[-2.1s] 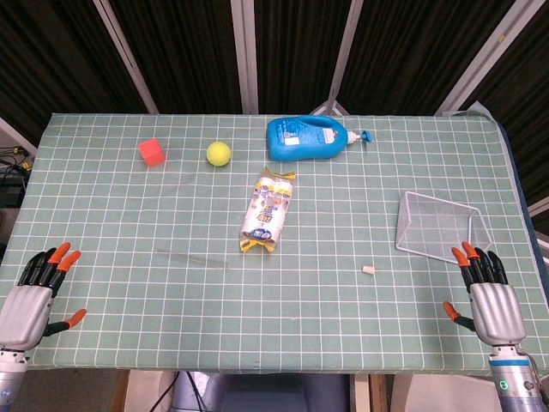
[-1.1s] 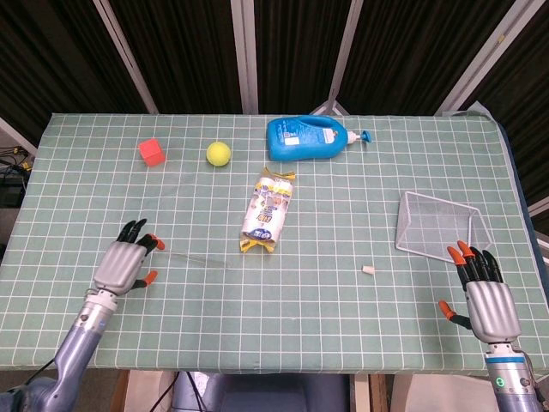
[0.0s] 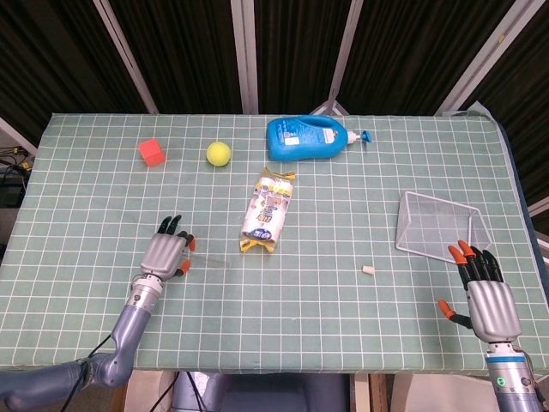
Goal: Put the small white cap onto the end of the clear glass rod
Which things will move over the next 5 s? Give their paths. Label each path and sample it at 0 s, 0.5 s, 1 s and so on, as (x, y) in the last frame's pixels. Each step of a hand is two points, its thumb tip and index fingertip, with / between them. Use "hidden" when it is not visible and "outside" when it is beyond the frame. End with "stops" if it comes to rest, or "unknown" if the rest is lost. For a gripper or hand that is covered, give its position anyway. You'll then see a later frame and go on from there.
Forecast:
clear glass rod: (192, 257) (192, 257) (198, 253) (207, 241) (212, 236) (213, 236) (213, 236) (212, 236) stops
left robot hand: (188, 262)/(192, 249) (190, 260)/(193, 251) (195, 254)/(198, 243) (205, 244)/(208, 233) (209, 239)/(213, 227) (211, 238)/(215, 227) (210, 239)/(215, 228) (209, 239)/(213, 228) stops
right robot hand: (439, 301)/(449, 247) (440, 301)/(450, 247) (439, 302)/(449, 247) (426, 300)/(433, 246) (397, 288)/(397, 251) (381, 280)/(379, 258) (377, 279)/(376, 260) (373, 278)/(372, 261) (372, 276)/(373, 262) stops

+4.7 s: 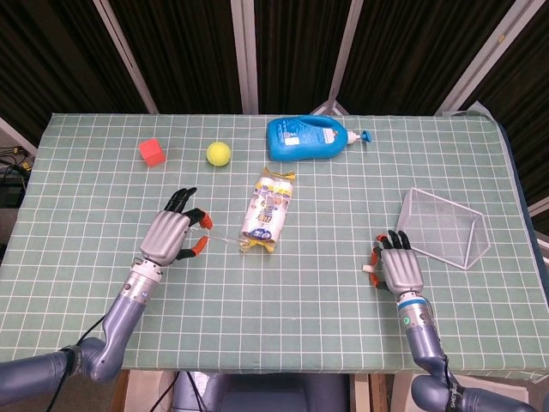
clear glass rod: (208, 235) (208, 235) (215, 236) (229, 230) (239, 227) (247, 227) (252, 228) (253, 228) (253, 228) (254, 229) (258, 230)
small white cap: (368, 269) (367, 268) (366, 255) (360, 223) (345, 214) (329, 213) (316, 215) (309, 214) (306, 213) stops
left robot hand: (206, 238)/(210, 227) (206, 238)/(210, 227) (212, 239)/(216, 229) (229, 234)/(230, 223) (239, 232)/(239, 221) (247, 232)/(246, 221) (252, 233)/(250, 223) (253, 233)/(251, 223) (253, 233)/(252, 223) (254, 234)/(253, 224) (257, 235)/(255, 225)
right robot hand: (371, 274)/(372, 264) (369, 272)/(371, 264) (369, 261)/(370, 251) (363, 229)/(364, 218) (349, 219)/(346, 206) (332, 217)/(326, 203) (319, 219)/(313, 205) (313, 218)/(307, 205) (309, 218)/(303, 204) stops

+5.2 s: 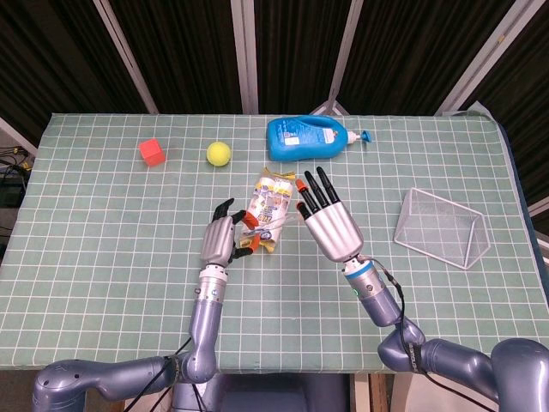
clear glass rod: (259, 230) (262, 232) (263, 232) (264, 233) (265, 233) (266, 233) (257, 243) (241, 258) (225, 267) (212, 266) (211, 267)
small white cap: (304, 217) (304, 218) (304, 219) (303, 222) (302, 223) (304, 225) (300, 242) (280, 261) (262, 272) (249, 266) (247, 266)
left robot hand: (258, 235)/(256, 225) (261, 238)/(259, 227) (262, 239)/(261, 228) (264, 239)/(263, 228) (265, 239)/(263, 228) (265, 239)/(264, 228) (254, 250)/(255, 238) (235, 264)/(237, 253) (220, 271)/(221, 262) (206, 272)/(208, 259) (197, 272)/(196, 232)
right robot hand: (307, 221)/(300, 208) (307, 222)/(300, 208) (307, 223)/(300, 209) (306, 225)/(299, 211) (306, 226)/(296, 208) (310, 229)/(291, 191) (329, 232)/(308, 186) (338, 233)/(318, 183) (340, 233)/(320, 186) (341, 235)/(323, 191) (355, 238)/(345, 195)

